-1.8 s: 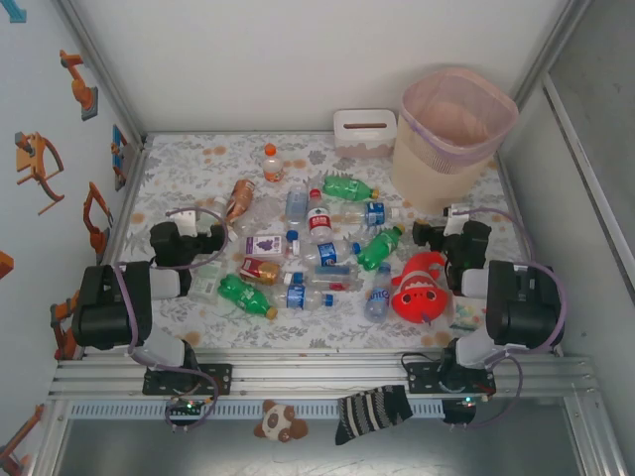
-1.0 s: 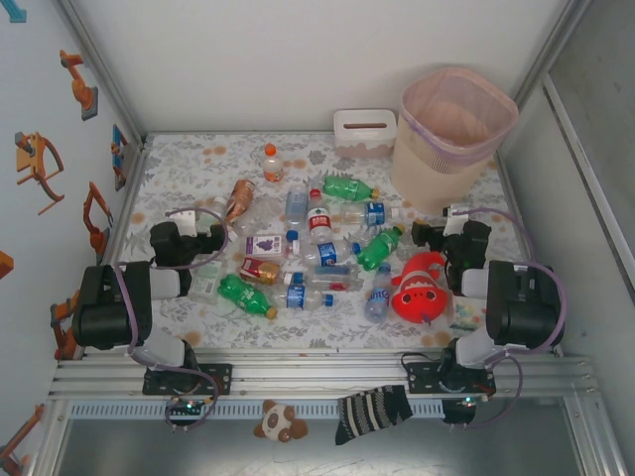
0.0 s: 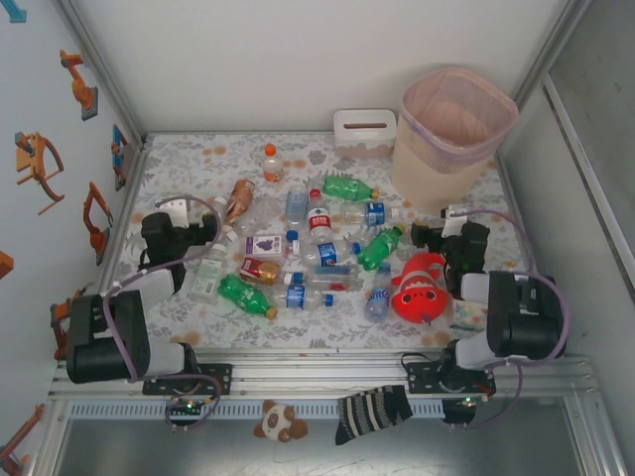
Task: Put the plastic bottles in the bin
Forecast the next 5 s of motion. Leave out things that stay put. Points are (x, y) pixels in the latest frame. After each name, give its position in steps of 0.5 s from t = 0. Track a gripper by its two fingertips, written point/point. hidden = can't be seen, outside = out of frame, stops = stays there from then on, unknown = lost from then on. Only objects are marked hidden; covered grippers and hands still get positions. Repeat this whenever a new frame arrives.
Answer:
green bottle with yellow cap: (380, 248) (380, 248) (380, 248) (380, 248) (380, 248) (380, 247) (382, 245) (400, 219) (435, 151) (462, 111) (462, 110)
robot's left gripper: (179, 214)/(212, 213) (168, 209)/(201, 203) (174, 214)/(208, 207) (173, 220)/(204, 211) (165, 220)/(196, 210) stops
robot's right gripper: (421, 222)/(451, 221) (424, 210)/(454, 213) (414, 227)/(436, 240) (388, 232)/(410, 248) (376, 234)/(397, 252) (376, 235)/(392, 250) (379, 233)/(393, 246) (394, 211)/(411, 222) (430, 139)/(453, 147) (463, 91)/(488, 97) (450, 108)/(472, 113)

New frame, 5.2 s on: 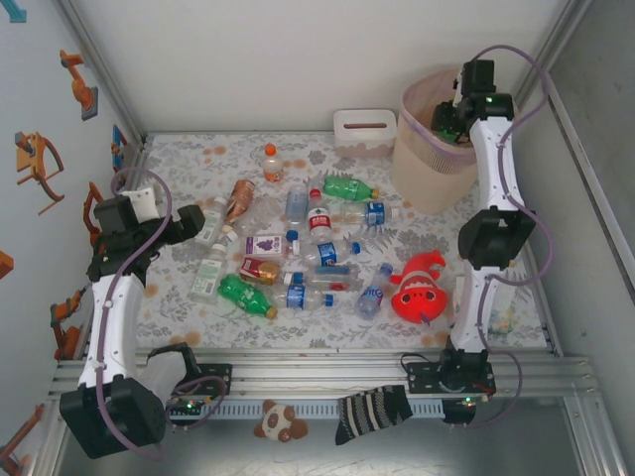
beige bin with pink liner: (452, 139) (451, 141) (446, 151) stops
robot's right gripper: (442, 123)/(463, 127) (436, 149)/(455, 152) (428, 166)/(448, 170) (426, 164)/(453, 170) (439, 142)/(468, 150) (435, 160)/(465, 169) (387, 231)/(413, 241) (357, 275)/(386, 286) (355, 283)/(386, 299) (365, 290)/(399, 303) (371, 293)/(394, 300)

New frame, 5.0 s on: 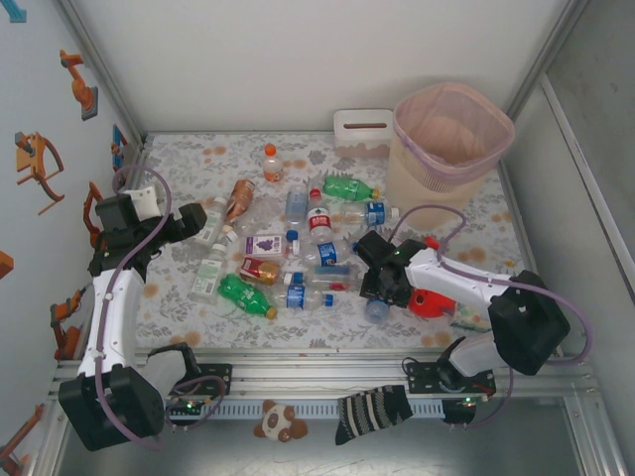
blue-tinted bottle with blue cap: (379, 296) (378, 296) (380, 289) (404, 233) (428, 177) (452, 121) (461, 121) (455, 132) (447, 146) (440, 158) (440, 161)
robot's right gripper: (371, 293)/(394, 300) (372, 291)/(388, 295) (374, 284)/(389, 288) (373, 239)/(389, 242) (401, 170)/(419, 174) (448, 118)/(466, 125) (461, 121)/(478, 126) (450, 145)/(465, 147) (441, 170)/(457, 171) (439, 169)/(459, 170) (452, 141)/(474, 144)

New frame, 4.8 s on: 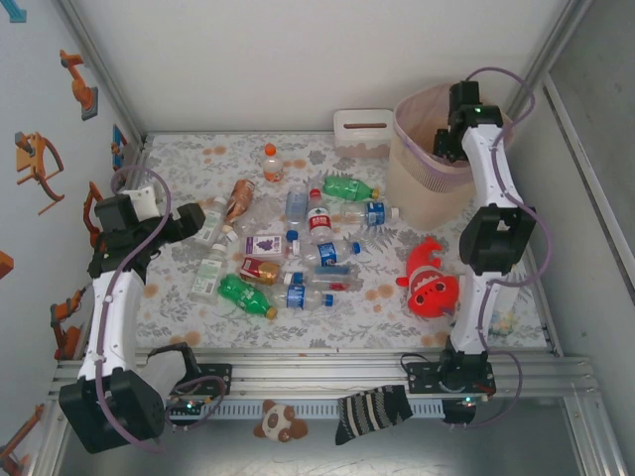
clear bottle with orange cap: (272, 164) (272, 164) (272, 164) (272, 164) (272, 164) (272, 164) (271, 165) (270, 166) (274, 156) (295, 127) (361, 103)
robot's right gripper: (445, 153)/(466, 156) (460, 130)/(483, 134) (409, 133)/(432, 130) (335, 156)/(353, 143) (296, 175)/(317, 157) (282, 171)/(302, 152) (266, 173)/(284, 153) (264, 169)/(276, 154) (267, 165)/(278, 152) (283, 120)/(299, 106) (349, 94)/(370, 85)

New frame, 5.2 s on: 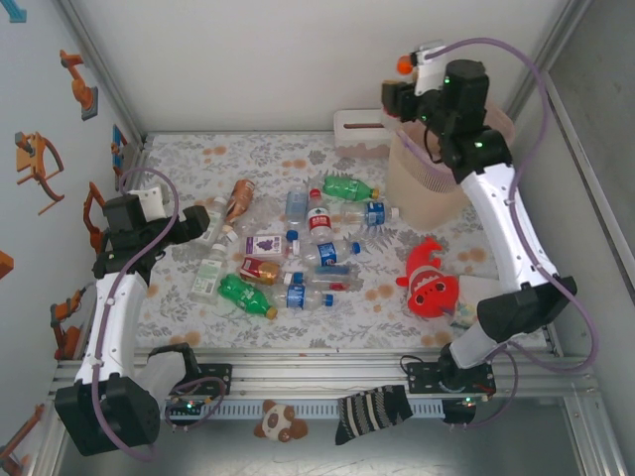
clear bottle with orange cap: (398, 96) (446, 114) (429, 137) hidden hidden hidden hidden hidden hidden hidden hidden
robot's left gripper: (171, 222)/(201, 213) (171, 222)/(202, 213) (171, 223)/(202, 213) (171, 223)/(202, 213) (171, 223)/(202, 214) (172, 224)/(202, 215) (174, 229)/(204, 219) (177, 230)/(209, 222) (182, 229)/(211, 224) (190, 227)/(219, 229) (192, 230)/(219, 235)
robot's right gripper: (390, 84)/(413, 79) (443, 97)/(465, 100) (422, 128)/(436, 136) (410, 157)/(423, 166) (408, 167)/(427, 177) (415, 148)/(438, 160) (434, 119)/(460, 131) (444, 132)/(472, 144) (441, 150)/(470, 161) (440, 156)/(468, 167) (440, 155)/(468, 166)

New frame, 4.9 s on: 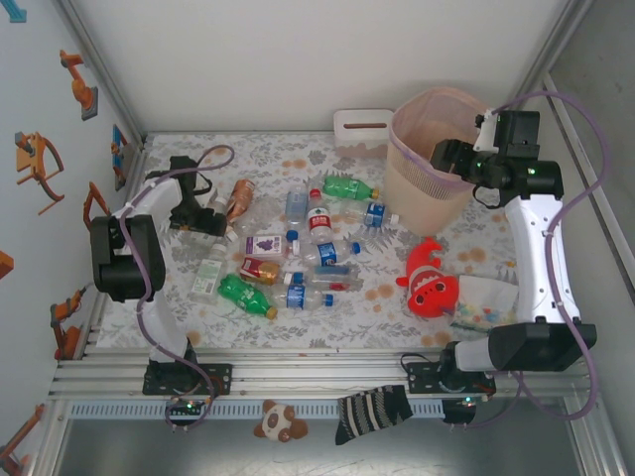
clear white-capped bottle with pale green label: (207, 225) (207, 225) (206, 222) (215, 212) (241, 192) (266, 173) (291, 177) (301, 178) (301, 176) (331, 161) (409, 128)
robot's left gripper: (191, 229)/(218, 234) (192, 233)/(217, 237) (194, 233)/(214, 237) (191, 217)/(211, 220) (208, 184)/(229, 190) (254, 180)/(272, 193) (283, 184)/(300, 200) (285, 181)/(303, 197) (282, 181)/(301, 197) (270, 181)/(293, 201) (235, 186)/(260, 200)
robot's right gripper: (440, 155)/(468, 166) (440, 155)/(468, 166) (439, 155)/(467, 166) (442, 156)/(470, 166) (430, 160)/(455, 171) (367, 177)/(390, 180) (301, 180)/(325, 178) (296, 176)/(316, 176) (298, 176)/(311, 176) (317, 163)/(333, 162) (408, 127)/(425, 130)

